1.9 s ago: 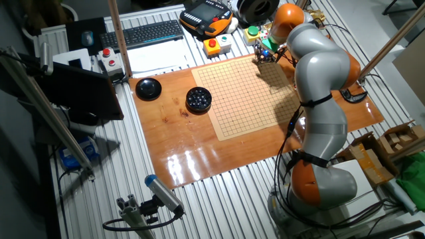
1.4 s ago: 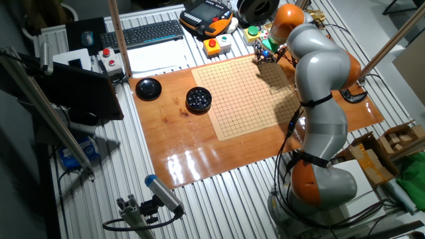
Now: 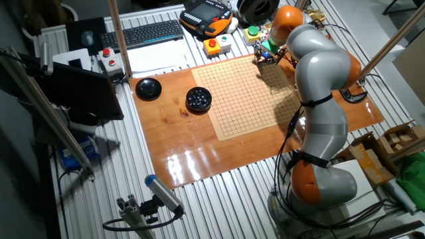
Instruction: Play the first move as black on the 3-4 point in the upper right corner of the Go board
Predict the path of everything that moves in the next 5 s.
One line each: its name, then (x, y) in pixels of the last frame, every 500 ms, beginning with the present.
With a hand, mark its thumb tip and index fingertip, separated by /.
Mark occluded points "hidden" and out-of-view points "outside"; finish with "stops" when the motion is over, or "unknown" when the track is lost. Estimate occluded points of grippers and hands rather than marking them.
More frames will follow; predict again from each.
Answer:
human hand: outside outside outside outside outside outside outside outside outside (165, 1)/(168, 5) (158, 4)/(159, 8)

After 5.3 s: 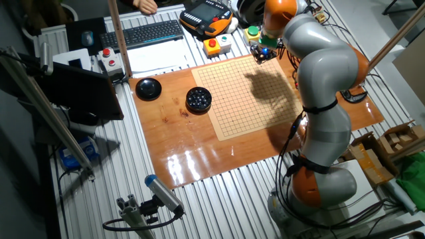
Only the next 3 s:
human hand: (155, 6)/(156, 11) (152, 8)/(152, 14) (146, 11)/(145, 17) (148, 11)/(147, 18) (155, 13)/(155, 21) (163, 15)/(163, 24) (168, 17)/(167, 25)

